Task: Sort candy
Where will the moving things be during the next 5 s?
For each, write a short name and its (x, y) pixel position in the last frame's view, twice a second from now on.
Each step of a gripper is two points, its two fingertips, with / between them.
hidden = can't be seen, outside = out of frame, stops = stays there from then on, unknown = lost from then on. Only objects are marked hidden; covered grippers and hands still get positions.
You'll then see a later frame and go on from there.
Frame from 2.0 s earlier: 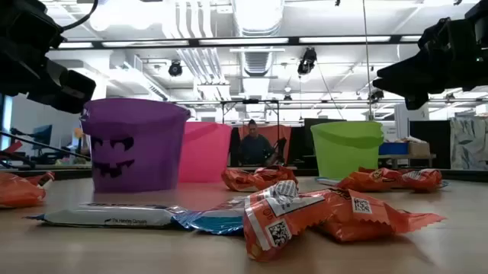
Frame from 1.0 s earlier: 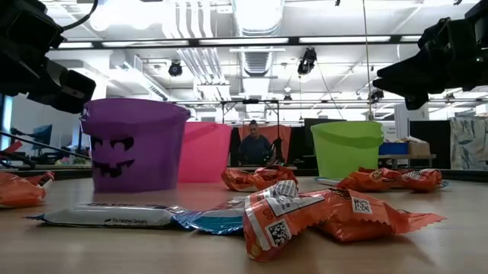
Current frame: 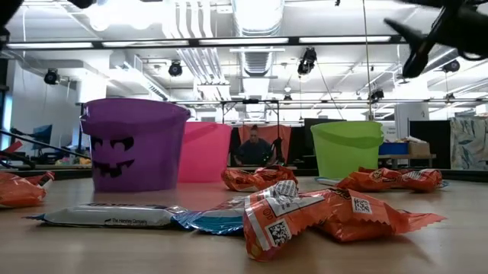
orange wrapped candy: (370, 180) (370, 180) (370, 180) (370, 180) (370, 180) (370, 180) (370, 180) (370, 180) (369, 180) (362, 173) (344, 140)
robot's right gripper: (383, 9)/(376, 27) (422, 70)/(434, 83) (416, 46)/(428, 59) (400, 79)/(417, 87) (383, 82)/(399, 92) (379, 89)/(391, 100) (380, 113)/(396, 125) (376, 159)/(398, 165) (381, 170)/(390, 172) (378, 173)/(379, 173) (310, 80)/(310, 80)

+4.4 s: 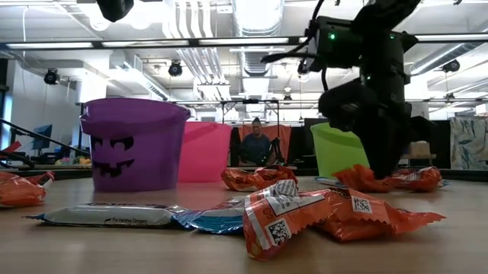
orange wrapped candy: (365, 180) (348, 147) (330, 114) (319, 88) (342, 95) hidden hidden hidden hidden hidden hidden
robot's left gripper: outside outside outside outside outside (163, 2)/outside outside outside outside outside outside
robot's right gripper: (380, 178)/(382, 179) (332, 106)/(332, 106) (292, 63)/(292, 63) (330, 85)/(330, 85) (343, 90)/(343, 90) (352, 111)/(354, 112) (340, 100)/(347, 103) (328, 82)/(337, 92) (329, 66)/(339, 78) (330, 57)/(341, 70) (331, 55)/(342, 68)

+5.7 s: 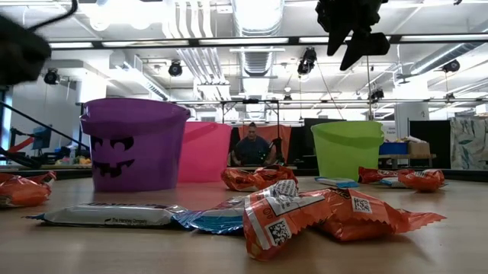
red wrapped candy: hidden hidden (159, 38) (155, 57) (144, 82) (133, 97) hidden hidden hidden hidden hidden
robot's left gripper: outside outside (155, 26)/(155, 26) (160, 55)/(160, 55) (147, 89)/(147, 89) (139, 106)/(139, 106) (142, 115)/(142, 115) (146, 116)/(146, 115) (143, 108)/(147, 105) (168, 20)/(169, 13) (150, 14)/(149, 8)
robot's right gripper: (331, 56)/(342, 69) (329, 57)/(340, 70) (330, 58)/(340, 70) (330, 58)/(340, 70) (330, 58)/(340, 70) (330, 58)/(340, 70) (329, 58)/(340, 70) (329, 57)/(340, 70) (328, 57)/(340, 70) (330, 59)/(345, 74) (333, 106)/(354, 113)

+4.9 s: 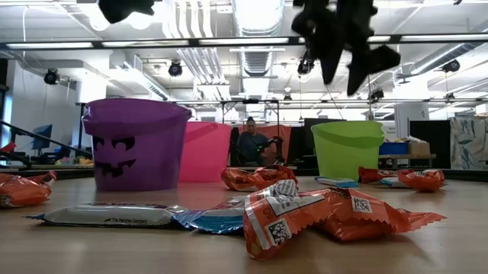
blue and silver wrapped candy: (336, 182) (336, 182) (336, 182) (330, 182) hidden hidden hidden hidden (285, 180) (287, 175) (247, 111)
robot's left gripper: (152, 12)/(151, 6) (143, 13)/(142, 8) outside outside outside outside outside stops
robot's right gripper: (330, 88)/(350, 98) (326, 156)/(344, 156) (334, 182)/(353, 181) (333, 188)/(342, 189) (301, 153)/(305, 155) (257, 95)/(258, 96) (274, 136)/(286, 141) (274, 172)/(292, 174) (284, 187)/(292, 187) (286, 172)/(287, 172) (250, 102)/(250, 102)

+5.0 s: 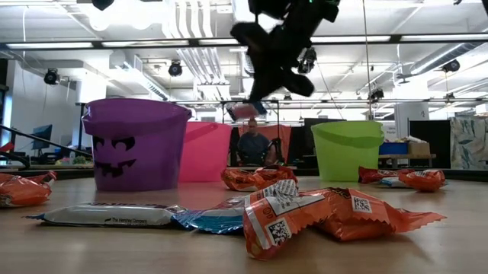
blue and silver wrapped candy: (247, 111) (231, 103) (214, 95) hidden hidden hidden hidden hidden hidden hidden hidden
robot's left gripper: outside outside (150, 1)/outside (139, 10)/(142, 4) (126, 22)/(128, 14) outside outside outside (4, 189)/outside outside outside
robot's right gripper: (250, 102)/(250, 102) (226, 78)/(226, 78) (221, 87)/(221, 87) (219, 95)/(219, 95) (228, 75)/(228, 75) (242, 52)/(242, 52) (257, 8)/(257, 8) outside stops

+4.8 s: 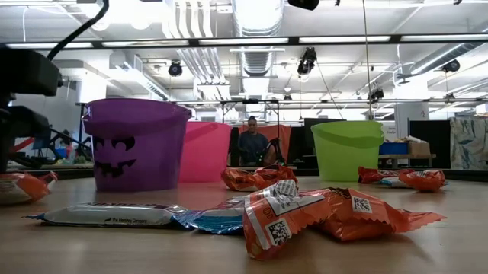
red wrapped candy: (30, 183) (28, 180) (25, 127) (59, 43) (119, 25) (152, 58) (150, 90) hidden hidden hidden hidden
robot's left gripper: outside outside outside outside (119, 39)/(119, 39) (140, 66)/(140, 65) (136, 95)/(135, 95) (137, 100)/(133, 99) (149, 66)/(147, 62) (160, 18)/(161, 10) (147, 3)/outside
robot's right gripper: outside outside outside (270, 2)/(270, 2) (271, 18)/(271, 18) (269, 44)/(269, 44) (272, 54)/(272, 54) (273, 55)/(273, 55) (285, 46)/(285, 46) (325, 40)/(325, 40) (422, 55)/(416, 60)

